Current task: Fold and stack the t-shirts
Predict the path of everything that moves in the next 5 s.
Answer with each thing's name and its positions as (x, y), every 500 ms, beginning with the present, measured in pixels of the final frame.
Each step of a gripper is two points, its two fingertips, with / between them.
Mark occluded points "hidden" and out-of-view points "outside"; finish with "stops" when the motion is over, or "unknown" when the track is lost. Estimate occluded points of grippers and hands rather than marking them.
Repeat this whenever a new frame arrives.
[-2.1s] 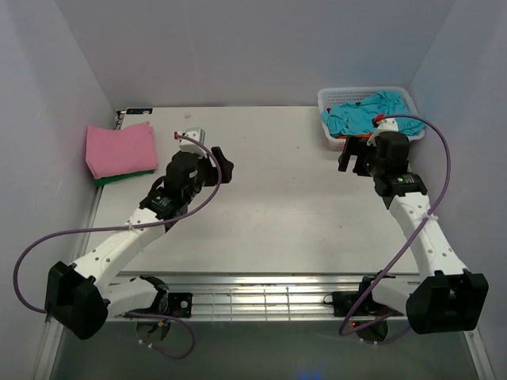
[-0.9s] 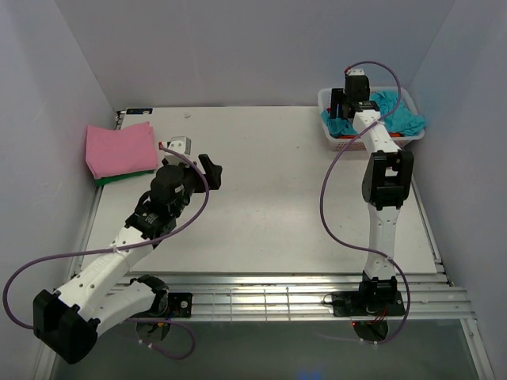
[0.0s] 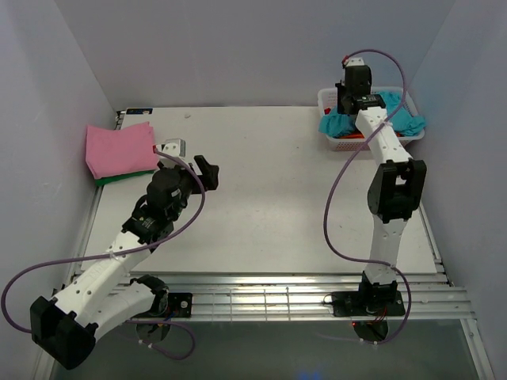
teal t-shirt: (372, 117) (272, 136) (260, 175) (285, 202) (301, 219) (301, 219) (301, 219) (301, 219) (299, 218) (265, 196) (267, 197)
robot's left gripper: (194, 168)/(217, 166) (194, 179)/(215, 176) (181, 180)/(203, 175) (194, 185)/(214, 181) (232, 205)/(247, 205) (247, 205)/(259, 206) (250, 203)/(262, 204) (255, 199)/(261, 200) (254, 197)/(254, 197) (219, 173)/(219, 173) (212, 198)/(212, 198)
robot's right gripper: (344, 106)/(345, 106) (253, 96)/(253, 95) (316, 115)/(316, 115) (338, 188)/(367, 188) (320, 191)/(348, 191) (319, 193)/(347, 193) (322, 194)/(350, 194) (325, 199)/(350, 199) (327, 202)/(351, 202) (312, 195)/(335, 193) (284, 162)/(304, 159)

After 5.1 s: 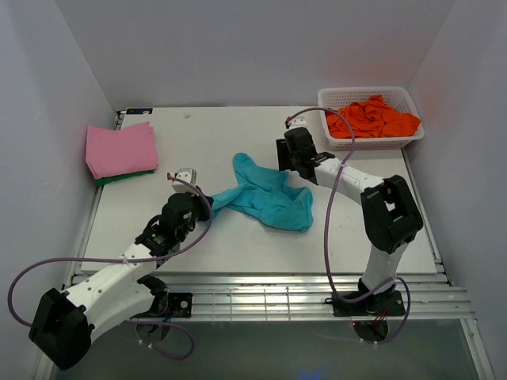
teal t-shirt: (267, 197) (266, 197) (266, 197) (266, 182) (267, 155) (282, 167) (293, 175) (289, 180) stops
robot's left gripper: (212, 199)/(212, 199) (210, 201)/(210, 201) (209, 202)/(209, 202) (192, 178)/(192, 178) (162, 134)/(162, 134) (155, 139)/(155, 139) (182, 159)/(186, 158) (177, 162)/(191, 157) (191, 209)/(203, 207) (195, 196)/(206, 193) (197, 199)/(205, 197)
robot's right gripper: (284, 161)/(301, 158) (280, 173)/(292, 170) (279, 173)/(287, 172) (295, 157)/(295, 157) (360, 94)/(360, 94) (383, 99)/(383, 99) (352, 112)/(352, 112) (346, 134)/(355, 134) (323, 172)/(330, 172) (323, 179)/(330, 179) (326, 182)/(333, 182)

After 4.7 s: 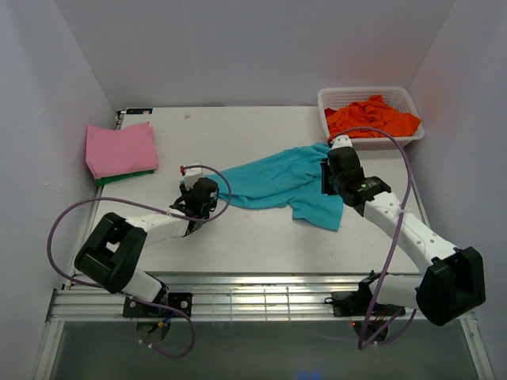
teal t-shirt: (288, 181) (288, 181) (288, 181) (288, 181) (288, 181) (288, 181) (288, 182) (288, 183) (286, 180) (284, 171) (278, 160)
robot's left gripper: (196, 198)/(207, 196) (196, 198)/(203, 196) (198, 195)/(201, 194) (198, 196)/(202, 196) (197, 198)/(203, 196) (199, 195)/(199, 195) (195, 182)/(195, 182) (195, 183)/(195, 183) (187, 180)/(187, 180) (176, 174)/(176, 174) (164, 136)/(164, 136)
robot's right gripper: (324, 183)/(331, 182) (326, 188)/(333, 188) (326, 194)/(333, 193) (327, 209)/(336, 209) (327, 209)/(336, 209) (329, 213)/(337, 213) (331, 225)/(343, 225) (335, 227)/(336, 227) (344, 202)/(344, 202) (369, 161)/(369, 161) (398, 117)/(398, 117)

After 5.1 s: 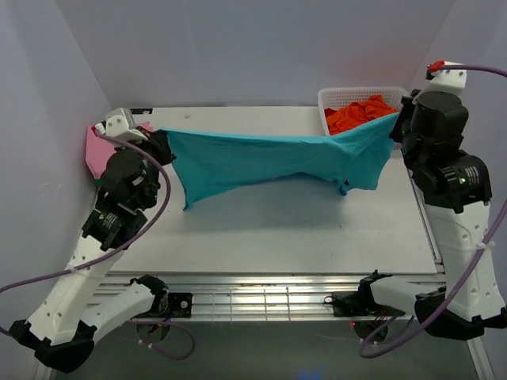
teal t-shirt: (277, 158) (289, 183) (293, 227) (283, 230) (274, 230) stops
robot's left gripper: (162, 130)/(162, 130) (135, 135)/(135, 135) (121, 157)/(121, 157) (188, 182)/(188, 182) (172, 148)/(191, 139) (202, 154)/(220, 149) (208, 190)/(226, 186) (208, 189)/(226, 185) (208, 192)/(226, 188) (207, 196)/(225, 192) (205, 199)/(223, 196)
robot's right gripper: (405, 115)/(405, 115) (460, 115)/(460, 115) (478, 120)/(478, 120) (353, 120)/(353, 120) (317, 119)/(330, 118) (309, 149)/(319, 148) (305, 181)/(314, 180) (307, 189)/(309, 189) (304, 187)/(309, 187) (305, 182)/(306, 182) (299, 162)/(299, 162)

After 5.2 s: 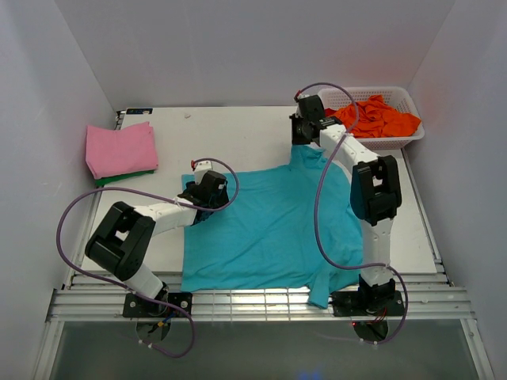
teal t-shirt: (276, 227) (276, 227) (276, 227) (276, 227) (276, 226) (276, 226) (276, 226) (273, 221) (269, 212) (265, 202) (263, 198)
robot's left gripper: (204, 201)/(222, 197) (201, 203)/(219, 199) (198, 202)/(216, 197) (198, 201)/(216, 197) (194, 201)/(213, 196) (191, 199)/(209, 194) (191, 194)/(208, 189) (186, 191)/(203, 185) (185, 180)/(201, 173) (186, 163)/(201, 157) (185, 157)/(201, 150)
robot's right gripper: (294, 142)/(294, 142) (296, 148)/(301, 147) (304, 151)/(305, 150) (307, 162)/(308, 162) (303, 154)/(304, 154) (309, 140)/(311, 140) (308, 159)/(308, 159) (304, 171)/(304, 171) (296, 157)/(296, 157) (292, 151)/(292, 151) (290, 150)/(292, 150)

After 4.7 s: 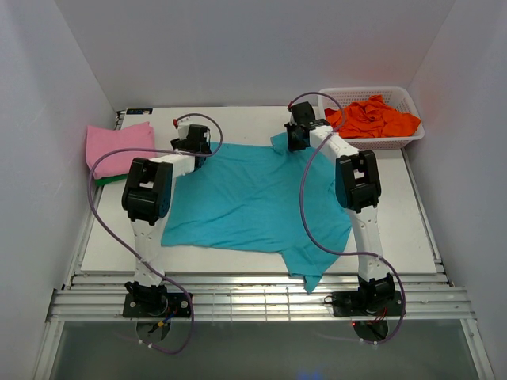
teal t-shirt: (264, 199) (263, 198) (263, 198) (263, 198) (263, 198) (263, 198) (263, 198) (262, 199) (261, 201) (261, 207) (261, 213)
robot's left gripper: (185, 158)/(201, 151) (186, 157)/(203, 151) (186, 145)/(203, 140) (179, 147)/(196, 141) (176, 145)/(192, 139) (182, 140)/(187, 138) (185, 138)/(185, 138) (182, 145)/(182, 145) (179, 140)/(179, 140) (176, 156)/(176, 156) (172, 164)/(172, 164)
robot's right gripper: (291, 150)/(291, 150) (293, 149)/(296, 149) (299, 132)/(307, 131) (302, 137)/(312, 136) (300, 137)/(311, 136) (307, 136)/(307, 136) (306, 136)/(306, 136) (313, 141)/(313, 141) (313, 154)/(313, 154) (315, 170)/(315, 170) (322, 185)/(322, 185)

